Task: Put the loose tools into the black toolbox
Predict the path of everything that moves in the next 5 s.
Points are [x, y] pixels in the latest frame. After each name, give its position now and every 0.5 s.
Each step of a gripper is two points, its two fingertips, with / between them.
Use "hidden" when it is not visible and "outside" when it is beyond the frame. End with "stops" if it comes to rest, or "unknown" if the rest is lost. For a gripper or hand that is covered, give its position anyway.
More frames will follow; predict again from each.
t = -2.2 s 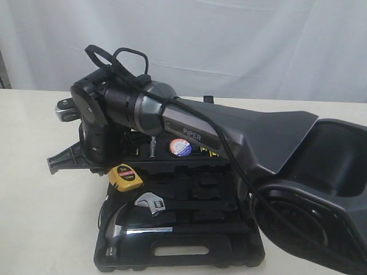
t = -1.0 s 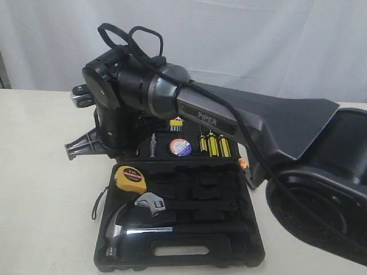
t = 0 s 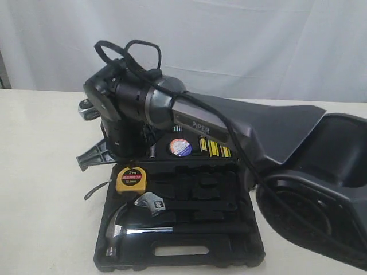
orange and black pliers: hidden [248, 166] [248, 166] [248, 166] [248, 166] [248, 166] [248, 166] [252, 166] [263, 168] [271, 169] [275, 170]
robot's right gripper: [130, 160]/[130, 160] [141, 138]/[141, 138] [297, 74]/[298, 74] [288, 136]/[288, 136] [263, 158]/[287, 151] [240, 164]/[262, 160] [248, 136]/[252, 136] [242, 142]/[242, 142] [265, 155]/[265, 155] [296, 166]/[296, 166] [299, 166]/[299, 166]

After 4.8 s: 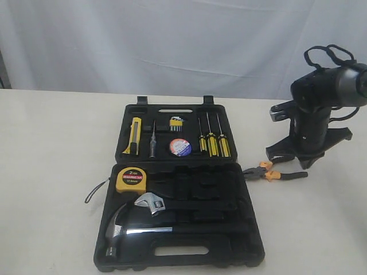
orange and black pliers: [275, 170] [275, 170] [275, 170] [275, 170] [275, 170] [275, 170] [276, 172] [278, 173] [266, 173] [235, 176] [203, 179]
robot's right gripper: [305, 164]/[305, 164] [295, 154]/[295, 154] [256, 133]/[260, 127] [258, 147]/[265, 132] [264, 167]/[270, 151] [256, 173]/[262, 147] [259, 185]/[263, 159] [264, 181]/[265, 164] [256, 148]/[261, 131] [189, 165]/[193, 146] [185, 181]/[190, 162]

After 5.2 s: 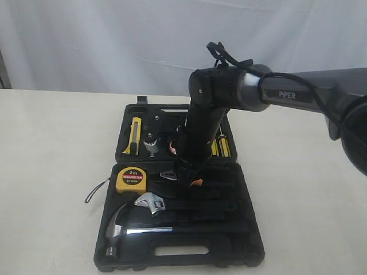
yellow tape measure: [131, 180] [131, 180] [131, 180] [131, 180] [131, 180] [131, 180] [131, 180] [131, 180] [131, 180] [130, 187] [136, 169]
black toolbox: [179, 187] [179, 187] [179, 187] [179, 187] [179, 187] [179, 187] [179, 187] [179, 187] [178, 188] [175, 195] [181, 175]
robot's right gripper: [182, 183]/[188, 165] [180, 185]/[186, 167] [172, 172]/[181, 152] [184, 150]/[196, 131] [164, 182]/[177, 161] [192, 252]/[202, 221] [178, 272]/[188, 238] outside/[183, 250] outside/[177, 262] outside/[160, 272] [164, 204]/[166, 193]

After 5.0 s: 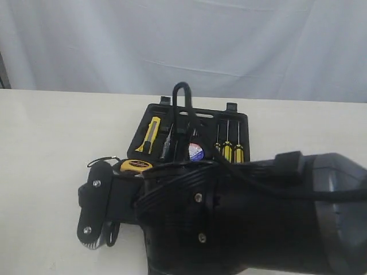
black toolbox: [181, 175] [201, 152] [234, 138] [251, 142] [203, 160] [174, 179] [170, 185] stops
robot's right gripper: [164, 204]/[166, 193] [163, 153]/[166, 145] [200, 101]/[204, 95] [220, 110]/[225, 105] [137, 105]/[143, 99] [201, 125]/[207, 120] [199, 152]/[208, 145] [229, 98]/[260, 74] [222, 26]/[222, 26] outside [140, 111]/[140, 111]

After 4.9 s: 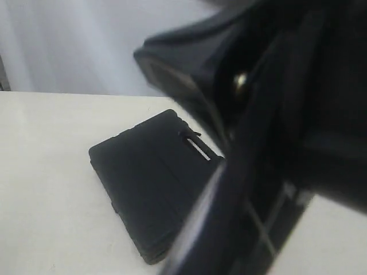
robot's right gripper: [141, 51]/[141, 51] [303, 34]/[304, 34] outside outside outside outside outside outside outside outside outside

